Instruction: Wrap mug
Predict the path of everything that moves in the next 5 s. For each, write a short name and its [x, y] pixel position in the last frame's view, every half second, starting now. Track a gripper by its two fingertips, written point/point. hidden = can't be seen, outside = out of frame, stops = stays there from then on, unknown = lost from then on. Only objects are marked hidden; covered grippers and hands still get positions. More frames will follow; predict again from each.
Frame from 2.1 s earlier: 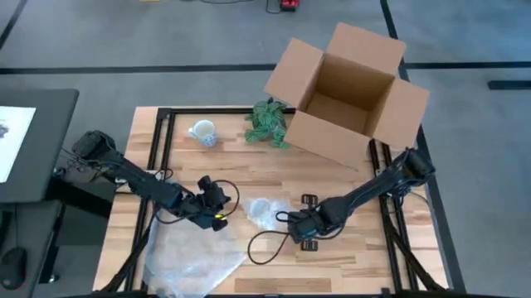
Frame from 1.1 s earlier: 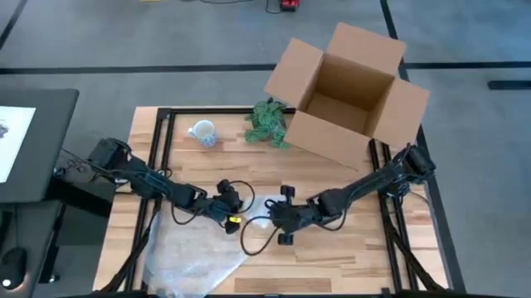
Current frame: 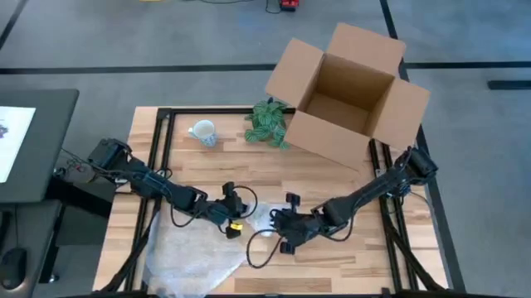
crumpled bubble wrap: [270, 218] [269, 218] [268, 217] [267, 219] [270, 220] [273, 222] [275, 223] [273, 223] [269, 222] [263, 222] [260, 222]
right gripper: [274, 208]/[269, 231] [274, 208]/[268, 230] [275, 205]/[266, 227] [271, 206]/[265, 226] [268, 207]/[263, 223] [264, 206]/[261, 223] [287, 209]/[285, 232] [290, 210]/[289, 235] [277, 211]/[275, 234] [268, 212]/[267, 236] [263, 216]/[263, 238]

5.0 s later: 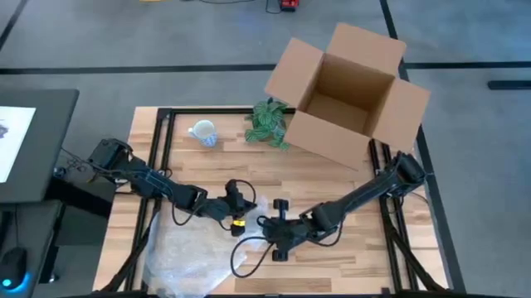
left gripper: [256, 204]/[256, 206] [258, 205]/[258, 208] [259, 215]/[259, 218] [251, 229]/[250, 231] [254, 231]/[253, 234] [259, 227]/[259, 230] [259, 221]/[258, 224] [257, 215]/[257, 218] [251, 215]/[251, 217] [245, 215]/[245, 217] [241, 214]/[241, 217]
right gripper: [263, 216]/[263, 238] [260, 218]/[258, 240] [270, 219]/[266, 241] [273, 221]/[269, 242] [270, 218]/[266, 239] [263, 213]/[260, 233] [260, 209]/[257, 229] [258, 207]/[255, 227] [255, 208]/[254, 225] [253, 208]/[252, 224] [251, 209]/[250, 224]

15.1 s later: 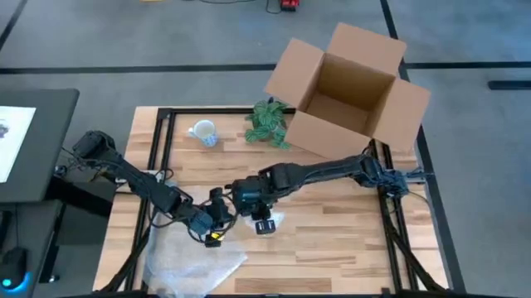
pale blue mug: [261, 219] [261, 219] [261, 219] [260, 218] [257, 213] [255, 173] [305, 105] [333, 95] [333, 109] stops
crumpled bubble wrap: [263, 218] [262, 218] [262, 218] [261, 217] [257, 212] [255, 173] [305, 106] [333, 96] [333, 110] stops
right gripper: [250, 206]/[255, 223] [255, 208]/[276, 231] [250, 209]/[273, 232] [250, 209]/[270, 229] [248, 206]/[267, 226] [256, 168]/[268, 191] [308, 96]/[305, 118] [335, 84]/[327, 104] [335, 96]/[325, 116] [343, 94]/[331, 117] [359, 89]/[344, 115]

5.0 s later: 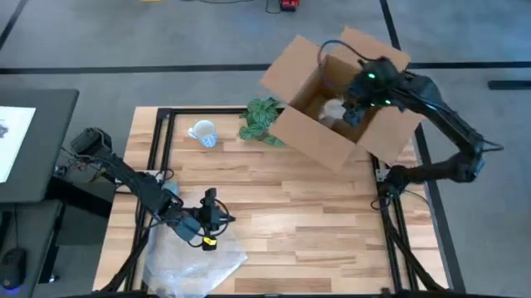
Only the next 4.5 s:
large bubble wrap sheet: [192, 243] [192, 243] [193, 244] [194, 244] [195, 245] [223, 241] [238, 239] [239, 238] [236, 229] [248, 233]
left gripper: [236, 218]/[236, 220] [231, 234]/[231, 237] [226, 232]/[225, 234] [220, 229]/[220, 232] [214, 227]/[214, 229] [224, 220]/[224, 222] [204, 222]/[205, 225] [194, 229]/[195, 232] [197, 231]/[198, 233] [202, 230]/[202, 232]
right gripper: [359, 89]/[344, 115] [322, 151]/[327, 167] [312, 180]/[317, 197] [301, 209]/[307, 227] [291, 238]/[297, 257] [276, 228]/[280, 245] [241, 195]/[243, 223] [217, 177]/[219, 206] [222, 186]/[222, 194] [257, 211]/[258, 214]

